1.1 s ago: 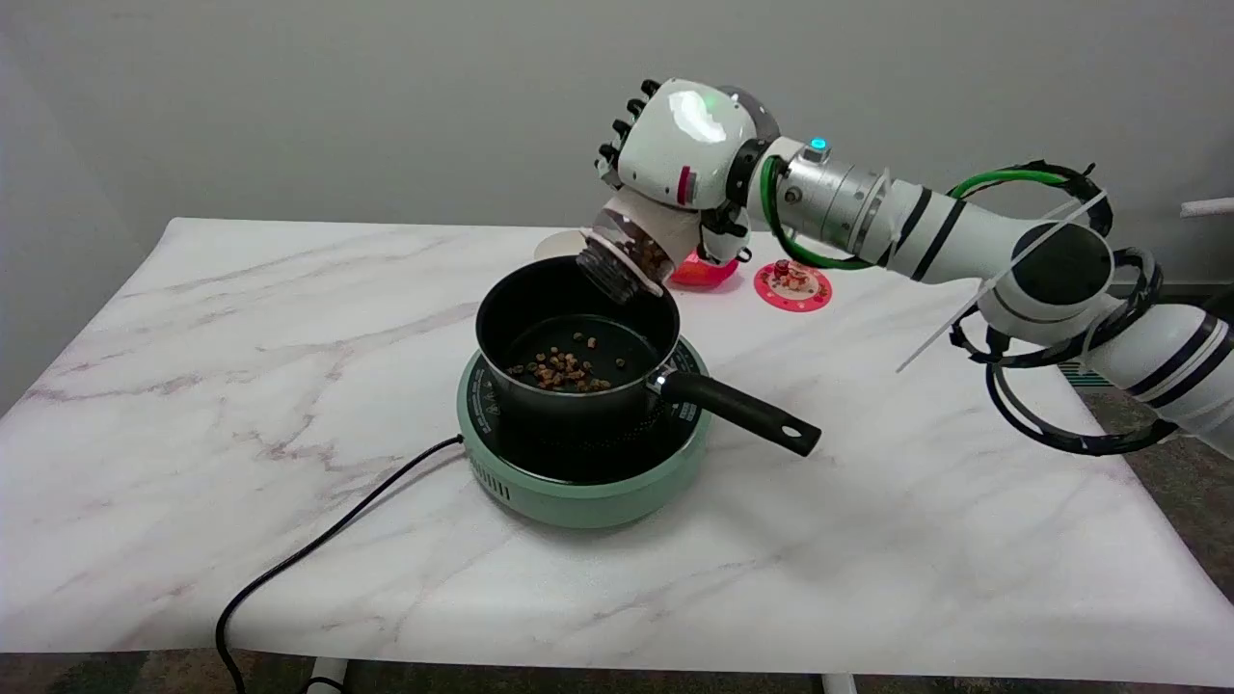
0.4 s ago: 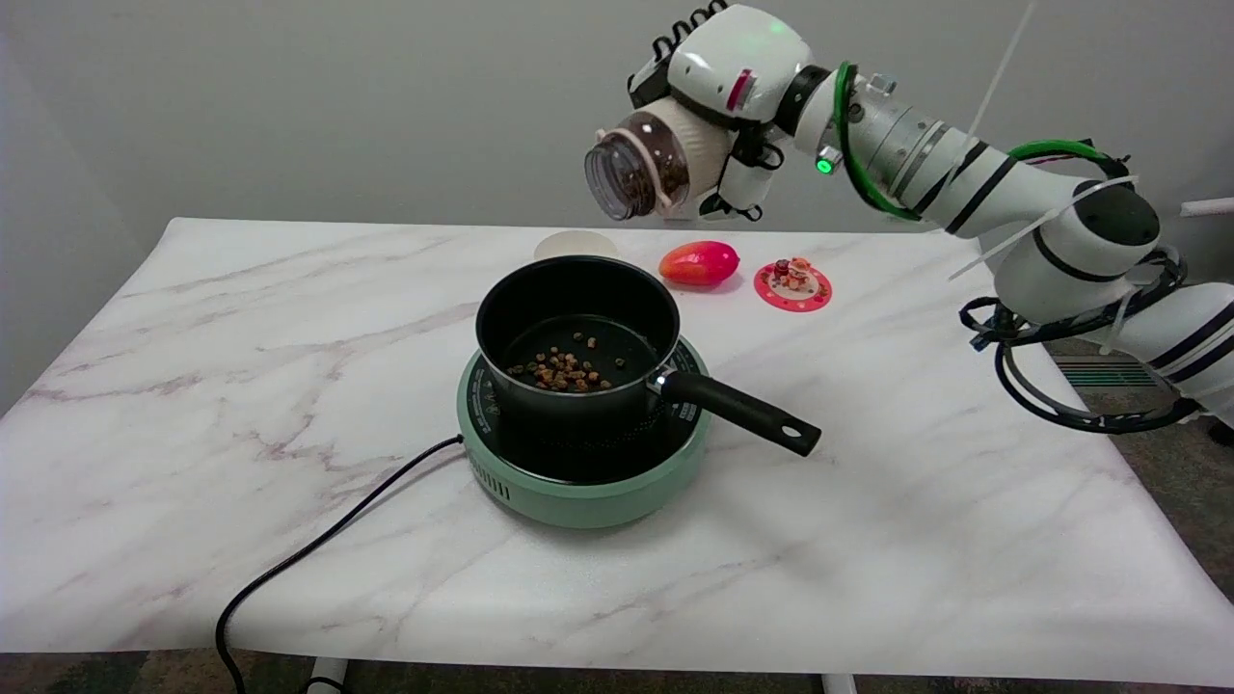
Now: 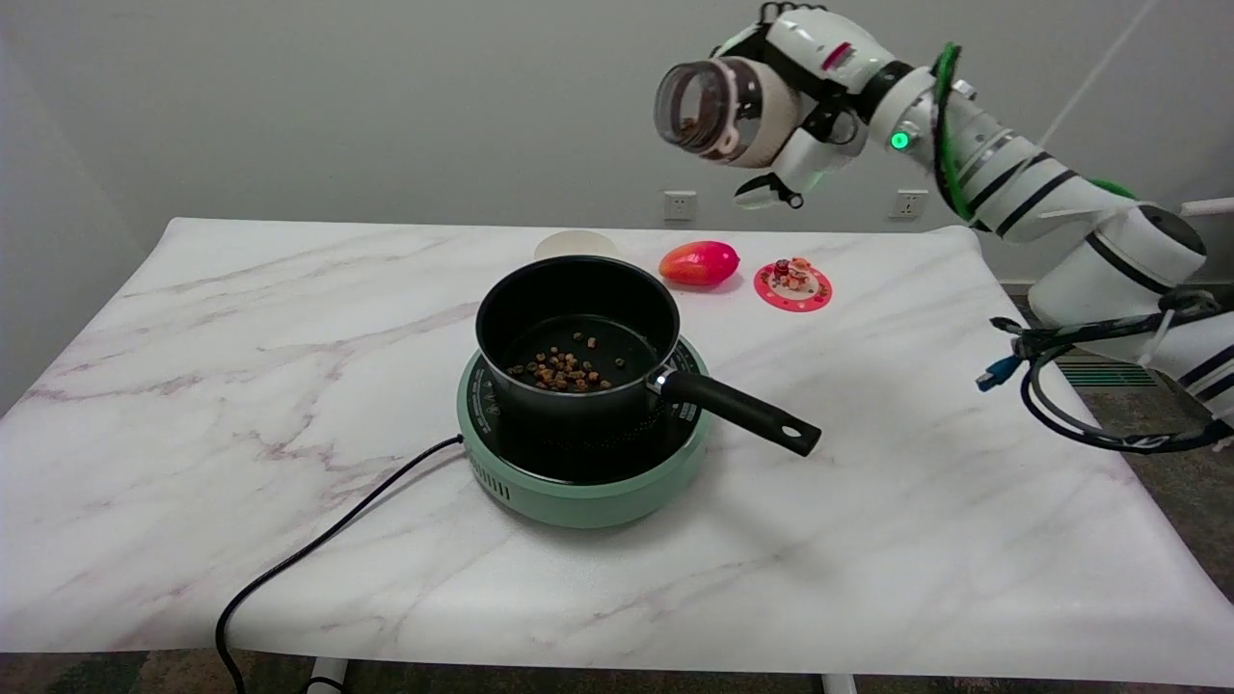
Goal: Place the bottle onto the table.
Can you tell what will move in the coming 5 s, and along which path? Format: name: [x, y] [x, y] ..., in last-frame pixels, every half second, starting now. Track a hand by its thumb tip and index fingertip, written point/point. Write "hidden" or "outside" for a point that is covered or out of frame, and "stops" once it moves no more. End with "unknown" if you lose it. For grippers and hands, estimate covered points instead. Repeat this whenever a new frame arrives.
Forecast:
clear bottle with beige sleeve: [758, 118] [858, 129] [932, 172] [957, 233] [946, 264] [926, 273] [920, 280] [914, 293] [916, 305] [919, 308] [929, 308]
white five-fingered robot hand: [738, 197]/[715, 71] [805, 198]/[837, 97] [868, 221]/[923, 149] [893, 263]/[957, 198] [880, 290]/[946, 230] [861, 296]/[928, 240] [855, 300]/[923, 247] [852, 307]/[918, 260] [872, 322]/[924, 268] [874, 332]/[930, 269] [886, 338]/[947, 270]

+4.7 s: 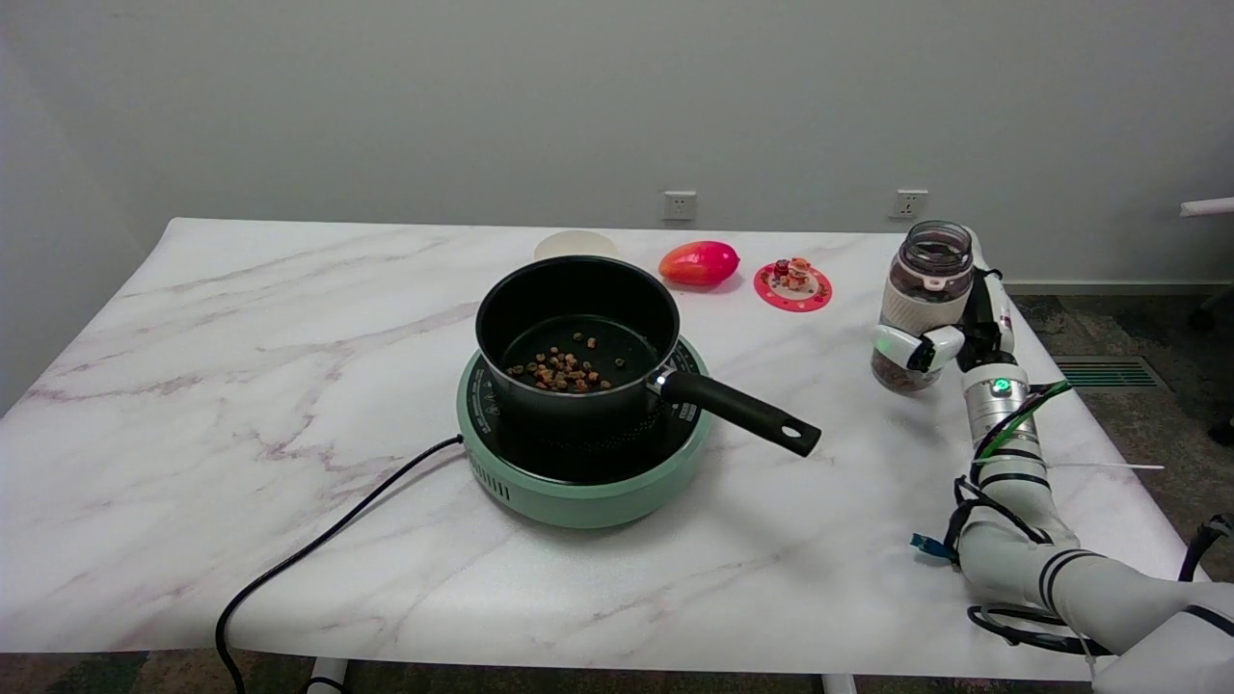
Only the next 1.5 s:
clear bottle with beige sleeve: [922, 308] [935, 308] [951, 310] [939, 308]
white five-fingered robot hand: [877, 335]/[935, 268] [892, 340]/[954, 271] [912, 347]/[979, 276] [937, 355]/[993, 253]

